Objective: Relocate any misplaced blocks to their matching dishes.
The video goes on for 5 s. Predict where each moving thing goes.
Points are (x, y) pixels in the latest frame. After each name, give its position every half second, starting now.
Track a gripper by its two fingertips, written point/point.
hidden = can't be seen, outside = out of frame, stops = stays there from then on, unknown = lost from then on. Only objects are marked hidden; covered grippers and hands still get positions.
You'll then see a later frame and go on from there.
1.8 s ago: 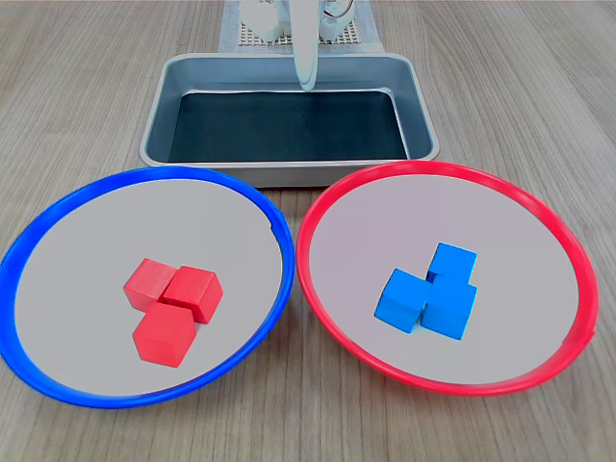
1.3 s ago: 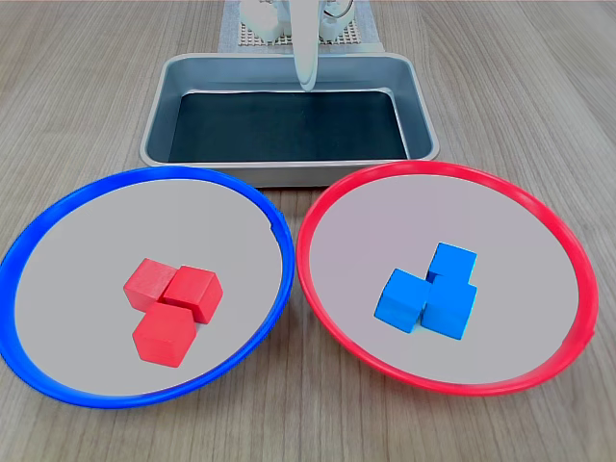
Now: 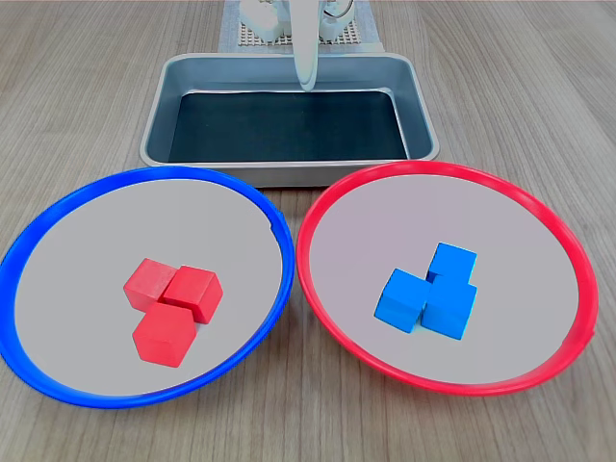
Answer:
red cube: (150, 285) (150, 285) (150, 285) (150, 285) (150, 285) (150, 285) (150, 285) (150, 285) (152, 284) (161, 261) (211, 177)
white robot gripper: (307, 90)/(305, 82) (307, 90)/(305, 82) (305, 91)/(303, 84) outside (137, 119)/(111, 124) (126, 170)/(82, 203) (135, 214)/(82, 263) (160, 243)/(110, 296) (165, 257)/(121, 312) (167, 237)/(131, 283) (206, 165)/(181, 203)

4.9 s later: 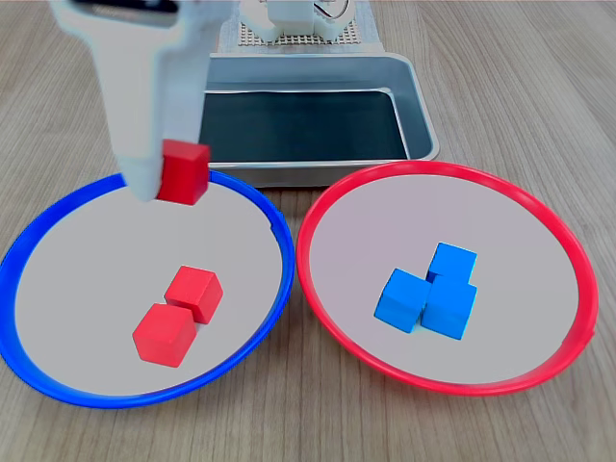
red cube: (181, 171) (330, 200) (401, 248) (410, 265) (411, 267) (411, 267) (408, 268) (392, 275) (383, 279) stops
blue cube: (451, 267) (451, 267) (451, 267) (456, 268) (457, 269) (457, 269) (456, 268) (448, 264) (421, 226) (315, 173) (190, 189)
blue cube: (402, 300) (402, 300) (408, 304) (410, 305) (410, 305) (410, 305) (410, 307) (409, 314) stops
white robot gripper: (179, 160)/(145, 196) (316, 187)/(323, 227) (360, 228)/(396, 269) (382, 200)/(481, 235) (400, 202)/(520, 235) (405, 223)/(509, 256) (408, 244)/(491, 274) (412, 259)/(480, 275) (392, 235)/(450, 247) (289, 182)/(341, 202) (171, 188)/(214, 217)

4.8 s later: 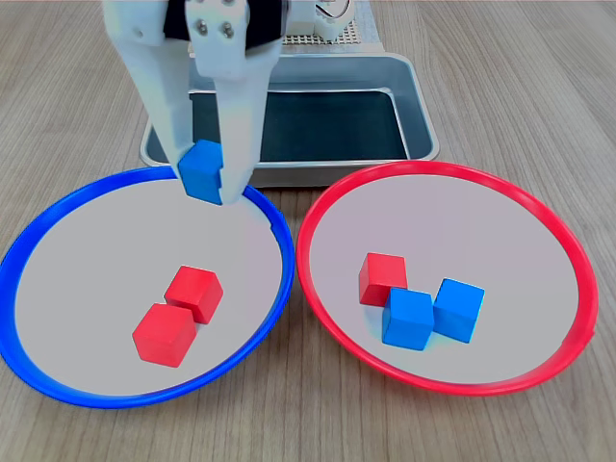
red cube: (193, 294) (193, 294) (193, 294) (195, 296) (196, 297) (196, 297) (196, 297) (195, 297) (188, 297) (201, 263) (253, 218)
blue cube: (205, 172) (169, 213) (145, 250) (151, 270) (160, 274) (158, 276) (154, 280) (148, 287) (141, 292) stops
white robot gripper: (185, 175)/(229, 201) (150, 208)/(191, 242) (121, 236)/(167, 268) (147, 221)/(217, 262) (186, 201)/(263, 249) (190, 215)/(263, 260) (181, 242)/(254, 282) (173, 262)/(242, 301) (169, 270)/(223, 311) (183, 241)/(233, 282) (233, 204)/(286, 237)

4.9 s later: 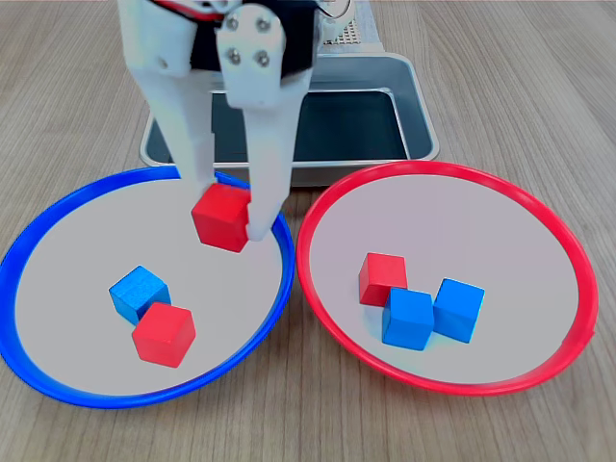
red cube: (383, 279) (383, 279) (383, 279) (383, 279) (386, 285) (387, 286) (390, 288) (394, 291) (398, 294) (390, 297) (383, 300)
red cube: (223, 218) (373, 218) (405, 216) (380, 225) (395, 247) (400, 252) (401, 246) (401, 239) (401, 232) (401, 235) (400, 237)
blue cube: (408, 319) (408, 319) (408, 319) (408, 319) (410, 321) (410, 321) (411, 324) (413, 327) (415, 330) stops
white robot gripper: (204, 200)/(256, 238) (349, 218)/(406, 235) (378, 219)/(437, 227) (356, 226)/(411, 233) (357, 238)/(412, 237) (412, 201)/(495, 218) (425, 210)/(517, 233) (425, 235)/(518, 257) (425, 260)/(520, 281) (423, 277)/(501, 298) (420, 293)/(482, 314)

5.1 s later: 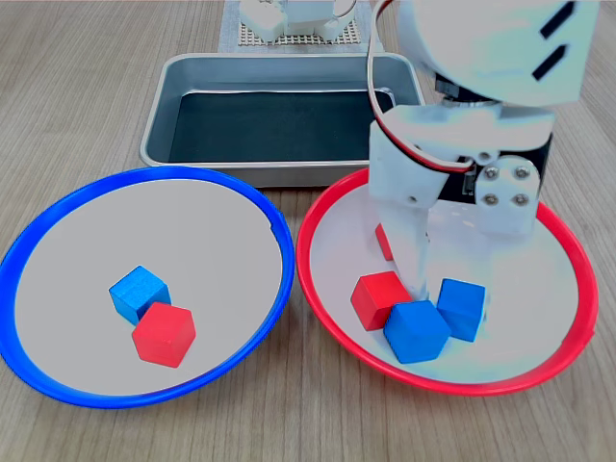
blue cube: (460, 310) (456, 305) (415, 247) (348, 210) (256, 224) (164, 239) (162, 256) (164, 264) (173, 269) stops
white robot gripper: (420, 296)/(478, 318) (423, 296)/(475, 314) (383, 248)/(441, 265) (317, 215)/(378, 235) (230, 222)/(284, 251) (142, 229)/(190, 268) (138, 243)/(190, 282) (133, 241)/(199, 277) (129, 228)/(213, 257) (118, 264)/(208, 297) (108, 299)/(203, 337)

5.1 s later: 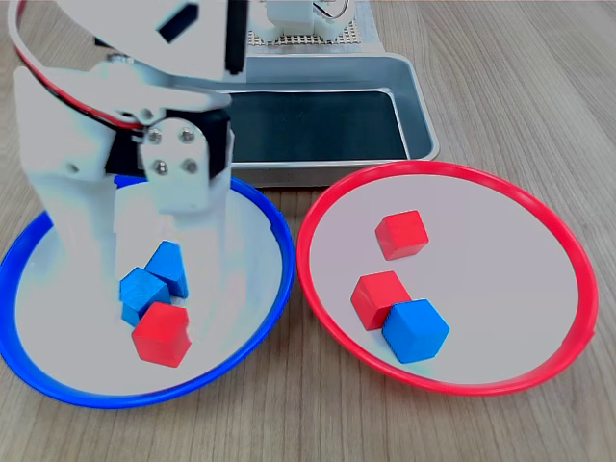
red cube: (164, 335) (164, 335) (164, 335) (158, 333) (152, 334) (204, 282) (255, 230) (307, 193) (359, 214) (411, 235) (452, 252)
blue cube: (139, 296) (139, 296) (139, 296) (138, 295) (138, 293) (141, 288) (144, 284) stops
blue cube: (173, 269) (173, 269) (173, 269) (173, 269) (171, 269) (176, 264) (181, 260) (185, 257) stops
white robot gripper: (106, 306)/(202, 345) (104, 308)/(199, 345) (103, 310)/(195, 345) (103, 321)/(187, 352) (113, 345)/(182, 365) (168, 296)/(235, 313) (223, 248)/(288, 262) (277, 210)/(341, 222) (329, 216)/(395, 228) (381, 222)/(449, 234) (423, 227)/(492, 239)

